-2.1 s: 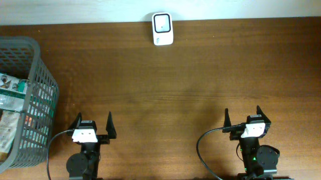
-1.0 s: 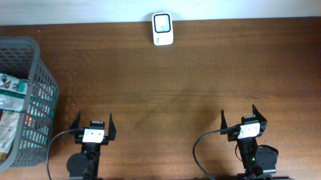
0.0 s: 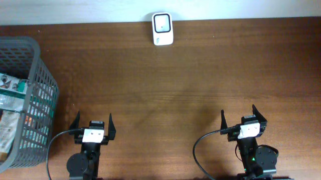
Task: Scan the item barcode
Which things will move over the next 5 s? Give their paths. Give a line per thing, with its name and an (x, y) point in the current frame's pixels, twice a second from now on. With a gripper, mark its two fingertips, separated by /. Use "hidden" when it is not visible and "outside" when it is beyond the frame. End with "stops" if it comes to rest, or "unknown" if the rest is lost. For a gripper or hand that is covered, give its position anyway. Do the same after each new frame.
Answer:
large green and white packet: (7, 93) (7, 93) (7, 93) (7, 93) (7, 93) (7, 93) (46, 80) (85, 67) (124, 54) (167, 91) (165, 98)
robot's left gripper: (80, 117)/(109, 117) (80, 117)/(110, 117) (81, 62)/(113, 69) (47, 42)/(78, 32) outside outside/(7, 102) (11, 104)/(11, 104) outside (120, 63)/(120, 63) (156, 92)/(159, 91) (71, 48)/(93, 38)

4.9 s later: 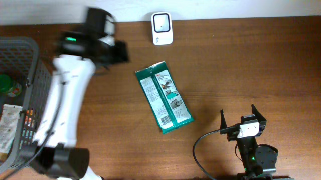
small mint pouch: (35, 136) (35, 136) (35, 136) (35, 135) (47, 113) (67, 79) (96, 84) (115, 95) (133, 105) stops
robot's left gripper: (110, 63)/(131, 58) outside (12, 153)/(18, 137) (24, 147)/(24, 146) outside (44, 51)/(44, 51) (118, 91)/(118, 91) (140, 97)/(140, 97) (125, 103)/(136, 101) (11, 73)/(37, 56) (5, 115)/(16, 104)

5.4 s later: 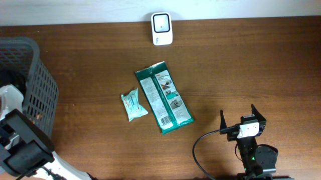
small orange pack: (33, 118) (30, 117) hidden hidden (191, 100) stops
robot's left gripper: (24, 131)/(36, 118) (27, 123)/(27, 123) (70, 31)/(70, 31) (181, 71)/(181, 71) (186, 74)/(199, 82) (61, 24)/(82, 20) outside outside/(4, 82) outside/(4, 78) outside/(6, 84) outside/(4, 87)

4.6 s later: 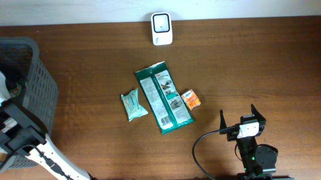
green-lidded jar: (10, 86) (13, 87) hidden hidden hidden (190, 75) stops
white tube with gold cap: (7, 132) (7, 132) (7, 132) (7, 132) (7, 132) (7, 132) (7, 132) (7, 132) (7, 132) (7, 132) (7, 125)
robot's left gripper: outside/(5, 86) outside/(6, 86) outside (110, 22)/(130, 21) (180, 66)/(195, 70) (180, 68)/(200, 74) (54, 30)/(82, 21) outside outside/(17, 122) outside/(7, 139) (2, 132)/(2, 132)

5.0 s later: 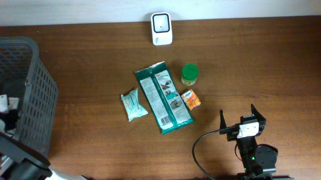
large green and white packet: (165, 98) (165, 98) (165, 98) (168, 98) (171, 98) stops
small mint pouch: (133, 105) (133, 105) (133, 105) (141, 105) (148, 106) (151, 106) stops
white tube with gold cap: (7, 125) hidden (109, 70) (122, 80) (134, 89) (139, 93) stops
robot's left gripper: (2, 132)/(2, 132) outside (108, 70)/(108, 70) (115, 94)/(115, 94) (138, 91)/(138, 91) (117, 89)/(140, 87) (96, 74)/(121, 75) stops
robot's right gripper: (222, 111)/(249, 105) (222, 111)/(249, 105) (222, 111)/(249, 105) (222, 111)/(249, 105) (222, 111)/(249, 105) (222, 111)/(249, 105) (222, 111)/(249, 105) (222, 108)/(250, 101) (214, 55)/(240, 46) (191, 48)/(212, 46) (180, 71)/(198, 66)

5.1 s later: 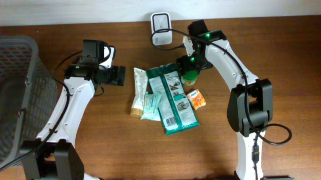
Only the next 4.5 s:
green-lidded jar: (190, 75) (183, 70) (172, 57) (170, 50) hidden hidden (205, 54) (237, 69) (263, 79) (265, 78)
robot's right gripper: (179, 72)/(197, 67) (185, 73)/(196, 71) (174, 41)/(176, 47) (167, 43)/(173, 44) (155, 16)/(163, 8) (157, 16)/(163, 6) (170, 17)/(180, 9) (240, 60)/(252, 62) (261, 69)/(274, 73) (242, 56)/(263, 63)

